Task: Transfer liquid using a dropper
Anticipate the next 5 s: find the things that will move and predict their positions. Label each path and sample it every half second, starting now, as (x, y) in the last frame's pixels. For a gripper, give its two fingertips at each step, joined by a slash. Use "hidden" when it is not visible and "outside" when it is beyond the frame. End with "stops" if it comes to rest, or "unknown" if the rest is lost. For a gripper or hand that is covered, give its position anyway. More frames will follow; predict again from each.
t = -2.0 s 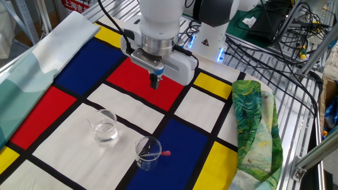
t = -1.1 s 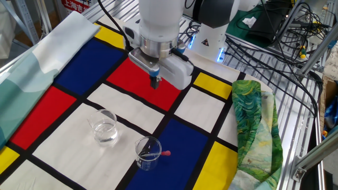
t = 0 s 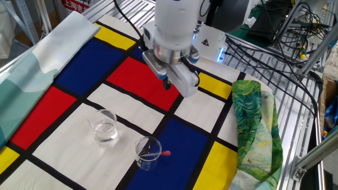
gripper: (166, 88)/(166, 88) (168, 86)/(168, 86) (169, 84)/(169, 84) (169, 84)/(169, 84) (170, 85)/(170, 85) (174, 95)/(174, 95) (176, 111)/(176, 111) (175, 116)/(175, 116) (175, 116)/(175, 116) (176, 116)/(176, 116) (177, 128)/(177, 128)

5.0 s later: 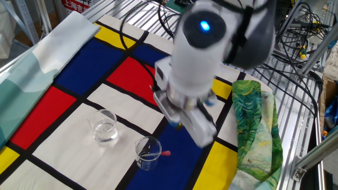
gripper: (176, 126)/(176, 126) (178, 143)/(178, 143) (178, 148)/(178, 148) (174, 151)/(174, 151) (171, 152)/(171, 152) (171, 153)/(171, 153) (171, 153)/(171, 153) (171, 153)/(171, 153) (171, 153)/(171, 153) (165, 141)/(177, 167) (164, 144)/(174, 170)

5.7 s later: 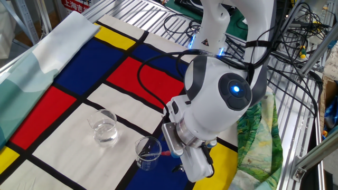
glass dropper with red bulb: (155, 154) (155, 154) (155, 155) (155, 154) (154, 152) (152, 143) (148, 134) (143, 127) (141, 127) (138, 126) (132, 124)
gripper: (164, 142)/(174, 169) (164, 142)/(173, 169) (164, 142)/(173, 169) (164, 142)/(173, 169) (168, 153)/(168, 153) (167, 141)/(167, 141) (163, 128)/(163, 128) (159, 123)/(159, 123) (154, 120)/(154, 120) (154, 120)/(154, 120) (143, 117)/(143, 117)

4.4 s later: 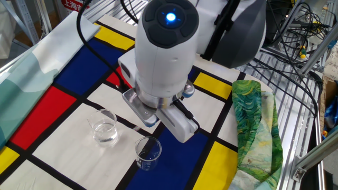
glass dropper with red bulb: (139, 126) (133, 124) (129, 122) (111, 118) (110, 118) (110, 119) (112, 119) (114, 120) (112, 120) (107, 112) (107, 113)
gripper: (154, 120)/(154, 120) (145, 118)/(145, 118) (140, 116)/(140, 116) (127, 108)/(127, 108) (122, 106)/(122, 106) (120, 107)/(120, 107) (124, 109)/(124, 109) (124, 109)/(124, 109) (123, 108)/(123, 108) (119, 103)/(119, 103) (112, 96)/(112, 96)

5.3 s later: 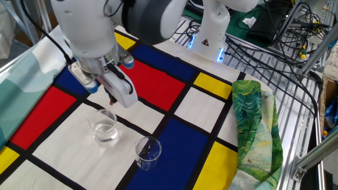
glass dropper with red bulb: (107, 113) (110, 118) (113, 123) (111, 124) (110, 126) (108, 127) (106, 128) (105, 130) hidden hidden hidden
gripper: (114, 100)/(114, 100) (119, 108)/(119, 108) (119, 111)/(119, 111) (118, 110)/(118, 110) (118, 110)/(118, 110) (118, 110)/(118, 110) (118, 110)/(118, 110) (116, 108)/(120, 112) (106, 100)/(123, 116) (95, 102)/(114, 121) (87, 114)/(108, 133)

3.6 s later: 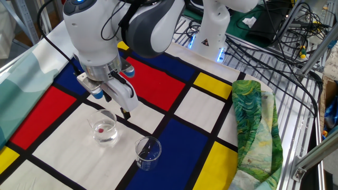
glass dropper with red bulb: (105, 130) hidden hidden hidden hidden hidden hidden (105, 130) (105, 130) (104, 128) (104, 122)
gripper: (118, 110)/(118, 110) (106, 100)/(124, 116) (95, 102)/(114, 121) (88, 113)/(108, 133) (85, 118)/(106, 137) (85, 118)/(106, 137) (85, 118)/(107, 136) (94, 132)/(94, 132) (90, 132)/(90, 132) (90, 130)/(90, 130) (92, 126)/(92, 126)

